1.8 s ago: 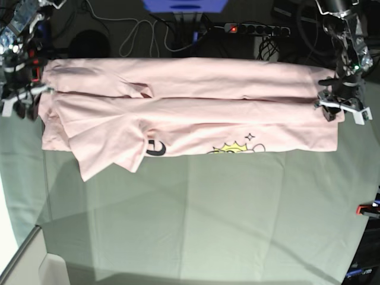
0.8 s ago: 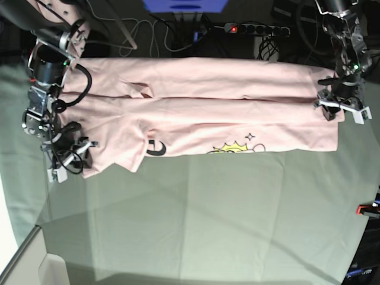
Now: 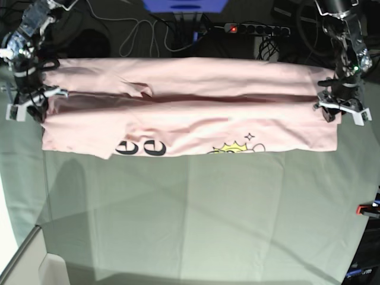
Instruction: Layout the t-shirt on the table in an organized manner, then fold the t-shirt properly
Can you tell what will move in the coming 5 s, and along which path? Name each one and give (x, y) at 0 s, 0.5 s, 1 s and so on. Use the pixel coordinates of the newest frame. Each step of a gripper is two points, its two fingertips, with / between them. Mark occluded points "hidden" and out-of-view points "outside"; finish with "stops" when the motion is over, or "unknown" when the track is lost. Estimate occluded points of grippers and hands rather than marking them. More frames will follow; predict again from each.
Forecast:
pink t-shirt: (188, 107) (188, 107) (188, 107) (188, 107) (186, 107) (178, 107) (160, 107) (152, 107) (146, 107) stops
robot's left gripper: (338, 113)/(328, 119) (339, 114)/(329, 119) (350, 112)/(329, 123) (348, 108)/(326, 119) (337, 106)/(328, 110) (336, 131)/(333, 132) (221, 120)/(218, 119) (163, 123)/(160, 122) (166, 111)/(154, 105) (185, 131)/(168, 121) (135, 80)/(135, 80)
robot's right gripper: (42, 118)/(42, 118) (51, 95)/(51, 95) (47, 82)/(47, 82) (54, 74)/(44, 71) (54, 74)/(44, 71) (54, 74)/(44, 71) (54, 75)/(44, 72) (54, 73)/(44, 70) (53, 74)/(43, 71) (35, 89)/(19, 83) (32, 94)/(16, 88)

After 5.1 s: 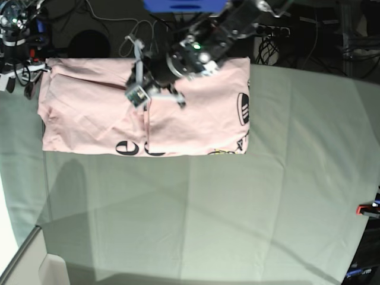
pink t-shirt: (145, 107) (145, 107) (145, 107) (145, 107) (146, 107) (155, 107) (173, 108) (189, 109) (193, 109) (198, 110) (201, 108)
robot's left gripper: (132, 88)/(132, 88) (214, 114)/(214, 114) (280, 130)/(280, 130) (315, 138)/(315, 138) (333, 139)/(333, 139) (334, 138)/(333, 138) (373, 123)/(373, 123) outside outside outside outside
robot's right gripper: (30, 95)/(14, 89) (45, 118)/(27, 111) (59, 105)/(42, 99) (56, 106)/(53, 105) (57, 110)/(55, 109) (62, 127)/(60, 127) (154, 130)/(152, 131) (216, 120)/(214, 121) (230, 136)/(228, 138) (244, 137)/(243, 139) (254, 91)/(250, 98)

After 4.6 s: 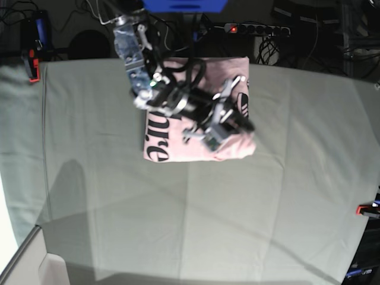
pink t-shirt: (198, 110) (202, 108) (204, 104) (205, 100) (205, 101) (203, 104) (201, 108) (201, 109) (197, 109) stops
robot's left gripper: outside outside outside outside outside outside outside (379, 101)/(379, 101) (373, 109)/(372, 109) (373, 113)/(373, 113) (327, 109)/(318, 115)
robot's right gripper: (249, 128)/(247, 130) (254, 94)/(247, 104) (239, 133)/(227, 146) (222, 142)/(211, 153) (220, 132)/(212, 140) (204, 150)/(203, 151) (199, 151)/(198, 152) (197, 143)/(183, 157) (171, 99)/(169, 100) (166, 82)/(165, 84) (135, 99)/(133, 100)

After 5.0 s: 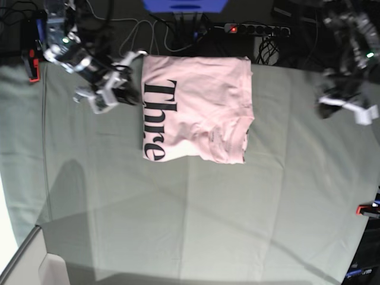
pink t-shirt: (197, 108) (196, 108) (195, 108) (189, 110) (162, 147) (150, 154) (144, 155) (140, 155) stops
robot's left gripper: (327, 109)/(318, 115) (258, 119)/(230, 124) (243, 112)/(219, 118) (213, 130)/(209, 130) (173, 184)/(170, 181) (141, 177)/(140, 173) (135, 179)/(134, 170) (109, 241)/(100, 209) (278, 237)/(247, 225) (359, 63)/(358, 63) (305, 20)/(305, 20)
robot's right gripper: (135, 99)/(133, 100) (84, 89)/(82, 90) (61, 83)/(60, 84) (42, 74)/(40, 74) (26, 62)/(25, 62) (26, 57)/(25, 56) (28, 56)/(27, 55) (29, 57)/(28, 56) (27, 47)/(25, 47) (42, 16)/(41, 15) outside

